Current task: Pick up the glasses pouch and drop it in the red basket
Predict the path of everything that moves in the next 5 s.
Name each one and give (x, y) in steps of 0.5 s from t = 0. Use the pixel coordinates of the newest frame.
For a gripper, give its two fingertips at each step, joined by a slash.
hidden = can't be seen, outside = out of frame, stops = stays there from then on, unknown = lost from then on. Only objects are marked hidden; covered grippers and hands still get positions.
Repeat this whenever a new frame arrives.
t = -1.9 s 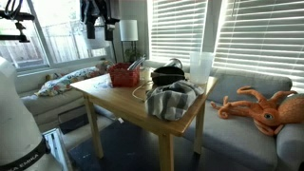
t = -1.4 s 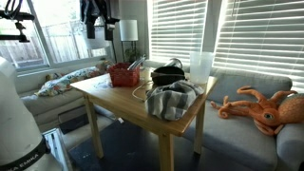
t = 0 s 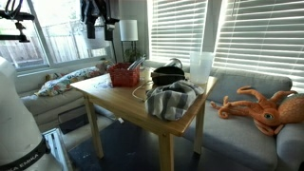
gripper: (109, 41)/(93, 39) (125, 42)/(116, 38) (144, 59)/(142, 52) (150, 64)/(150, 57) (157, 70)/(158, 65) (158, 74)/(158, 73) (160, 71)/(160, 71) (160, 73)/(161, 70) (161, 76)/(163, 71) (161, 76)/(162, 72) (160, 77)/(162, 74)

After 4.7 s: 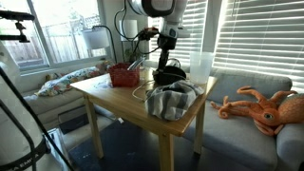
black glasses pouch: (170, 76) (168, 75) (168, 75) (168, 74) (168, 72) (165, 66) (162, 55) (154, 45) (143, 38) (138, 36) (137, 35)
gripper: (160, 76)/(162, 73) (161, 78)/(162, 75) (162, 78)/(162, 77) (162, 77)/(162, 76) (162, 75)/(162, 75) (160, 70)/(160, 70) (156, 58)/(157, 58) (150, 43)/(150, 43) (138, 37)/(138, 37) (136, 36)/(136, 36) (135, 37)/(135, 37)

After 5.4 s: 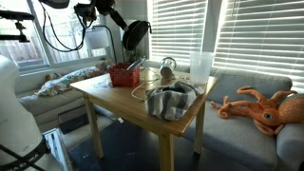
black glasses pouch: (135, 35) (131, 32) (127, 27) (128, 33) (130, 40) (132, 50) (137, 65) (142, 79) stops
gripper: (132, 35)/(132, 35) (126, 33)/(126, 33) (122, 28)/(123, 28) (123, 26)/(124, 26) (124, 35)/(124, 35) (124, 40)/(125, 41) (124, 42)/(126, 45) (126, 44)/(127, 46) (118, 44)/(117, 47) (118, 43)/(115, 47) (118, 43)/(115, 47)

